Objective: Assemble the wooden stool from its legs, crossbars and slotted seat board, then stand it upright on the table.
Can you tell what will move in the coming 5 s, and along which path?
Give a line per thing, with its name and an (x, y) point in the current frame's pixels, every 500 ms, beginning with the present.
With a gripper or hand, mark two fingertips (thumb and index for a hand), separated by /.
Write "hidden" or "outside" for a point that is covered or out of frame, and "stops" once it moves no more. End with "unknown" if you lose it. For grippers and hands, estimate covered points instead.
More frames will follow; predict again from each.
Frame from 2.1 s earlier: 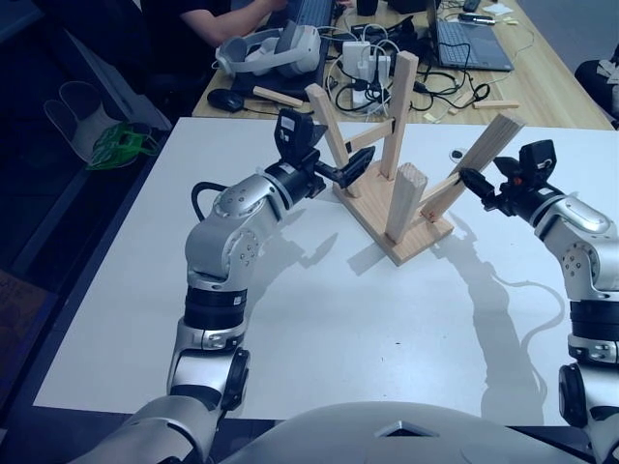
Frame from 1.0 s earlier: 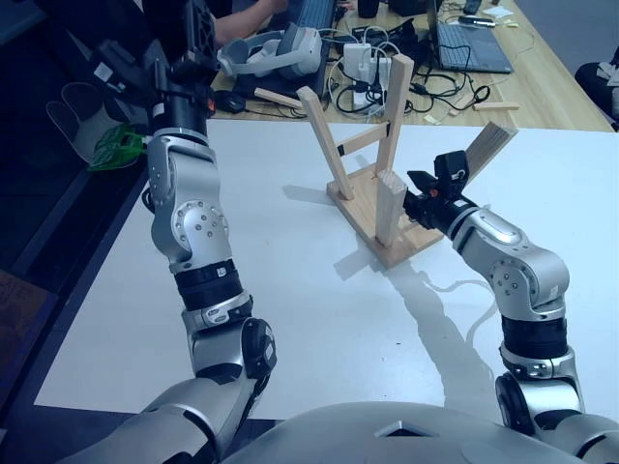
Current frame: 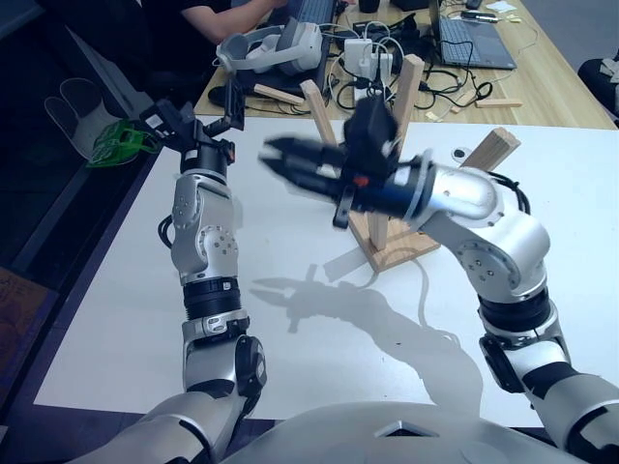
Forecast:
wooden stool: (398, 174) (404, 175) (416, 178) (441, 194) (447, 198) (446, 198) (443, 198) (433, 204) (427, 206) (424, 194) (423, 185)
left gripper: (188, 102)/(233, 75) (210, 121)/(252, 98) (211, 136)/(256, 116) (261, 179)/(313, 176) (285, 208)/(336, 213) (302, 231)/(344, 241) (325, 237)/(356, 246) (340, 249)/(348, 253) (336, 253)/(338, 257) (332, 247)/(334, 251) (331, 237)/(333, 242)
right gripper: (259, 159)/(264, 142) (318, 209)/(322, 197) (395, 182)/(401, 173) (423, 224)/(428, 215) (428, 267)/(431, 258) (473, 299)/(474, 292) (487, 267)/(489, 262) (478, 272)/(479, 268) (472, 281)/(473, 276) (472, 275)/(473, 271) (475, 267)/(477, 262)

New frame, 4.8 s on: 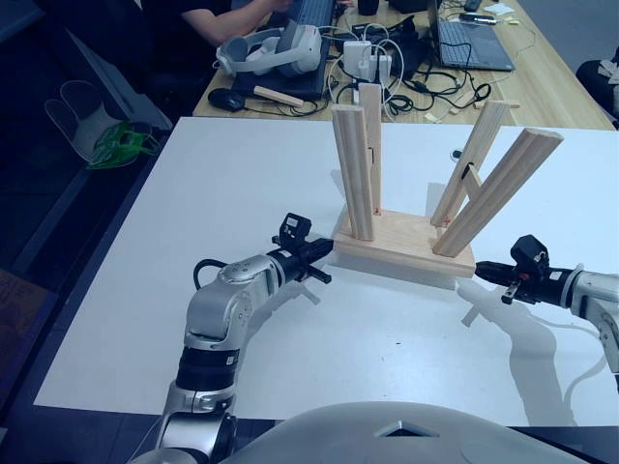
wooden stool: (424, 187) (421, 182) (418, 177) (416, 175) (415, 173) (417, 170) (417, 168) (414, 174) (409, 188) (410, 192) (412, 194)
left gripper: (332, 241)/(334, 245) (331, 233)/(332, 237) (330, 226)/(331, 231) (328, 225)/(330, 230) (328, 223)/(329, 228) (330, 221)/(331, 225) (330, 219)/(331, 223) (330, 215)/(331, 219) (329, 212)/(331, 216) (325, 223)/(327, 227) (321, 238)/(323, 242)
right gripper: (475, 270)/(476, 265) (476, 263)/(477, 258) (477, 258)/(479, 253) (476, 255)/(478, 250) (476, 254)/(478, 249) (479, 250)/(481, 246) (480, 248)/(482, 243) (482, 242)/(484, 238) (483, 237)/(485, 234) (482, 240)/(484, 236) (480, 245)/(483, 240)

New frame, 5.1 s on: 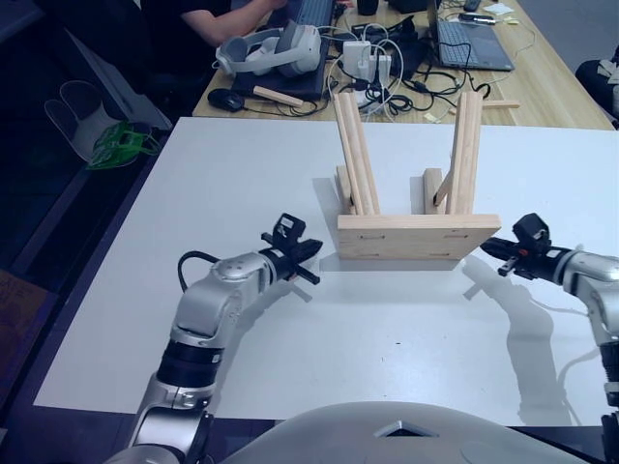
left gripper: (320, 241)/(322, 245) (321, 247)/(323, 251) (322, 253)/(327, 260) (327, 259)/(333, 266) (327, 254)/(329, 257) (326, 249)/(328, 252) (328, 249)/(330, 252) stops
right gripper: (480, 246)/(483, 241) (474, 252)/(477, 247) (469, 258)/(474, 250) (465, 261)/(470, 252) (462, 259)/(464, 256) (461, 259)/(463, 255) (459, 260)/(461, 256) (457, 260)/(459, 255) (456, 258)/(458, 253) (457, 265)/(459, 260) (460, 265)/(462, 260)
hand on the right: (280, 3)/(290, 1) (280, 3)/(290, 1) (280, 3)/(290, 1) (277, 2)/(288, 0) (264, 5)/(274, 7) (264, 14)/(275, 20) (261, 14)/(272, 16) (245, 5)/(257, 4) (246, 6)/(254, 11) stops

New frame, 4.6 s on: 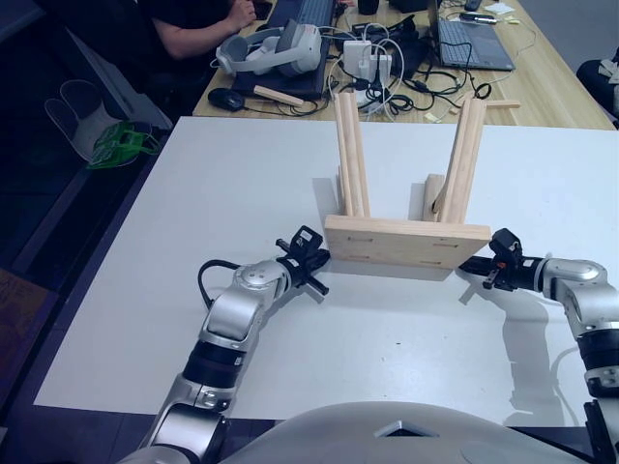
right gripper: (458, 267)/(459, 262) (461, 265)/(463, 260) (464, 263)/(466, 258) (466, 261)/(468, 257) (468, 258)/(470, 253) (472, 255)/(473, 251) (469, 257)/(471, 252) (469, 257)/(471, 252) (468, 259)/(470, 254) (469, 261)/(471, 256) (468, 267)/(470, 262)

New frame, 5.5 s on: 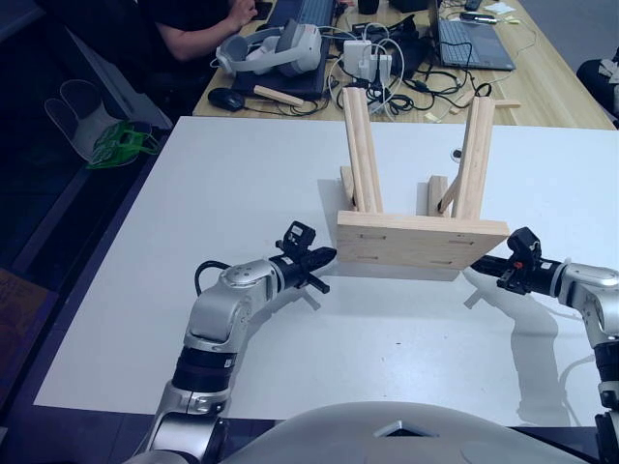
wooden stool: (418, 199) (413, 191) (412, 181) (410, 171) (409, 162) (410, 154) (411, 146) (411, 136) (411, 121) (410, 116) (405, 131)
left gripper: (335, 249)/(337, 253) (333, 246)/(335, 249) (331, 235)/(333, 239) (330, 224)/(332, 229) (328, 214)/(330, 219) (326, 204)/(327, 208) (324, 195)/(326, 199) (323, 184)/(325, 188) (321, 164)/(323, 168) (319, 144)/(322, 148) (315, 146)/(318, 149)
right gripper: (470, 265)/(472, 260) (472, 257)/(474, 252) (475, 242)/(477, 237) (479, 227)/(481, 222) (483, 215)/(485, 210) (485, 204)/(487, 200) (487, 195)/(489, 190) (492, 184)/(494, 179) (495, 174)/(498, 169) (498, 166)/(501, 161) (499, 156)/(502, 151)

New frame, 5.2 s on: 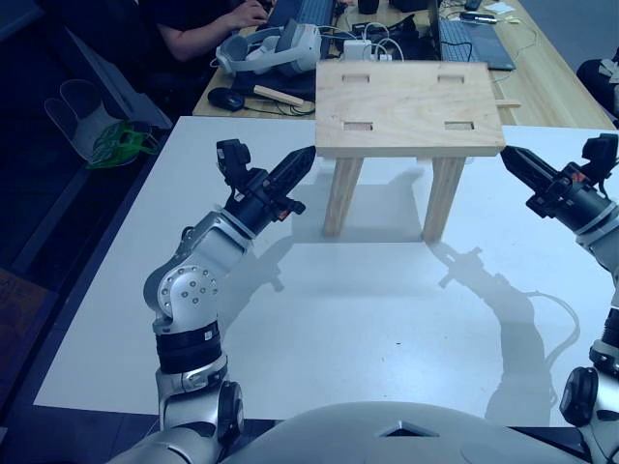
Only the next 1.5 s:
wooden stool: (403, 137) (404, 153) (416, 148) (416, 148)
left gripper: (313, 146)/(316, 150) (306, 149)/(308, 152) (276, 152)/(280, 154) (259, 133)/(263, 133)
right gripper: (500, 152)/(503, 147) (495, 160)/(498, 155) (494, 176)/(497, 173) (503, 159)/(508, 159)

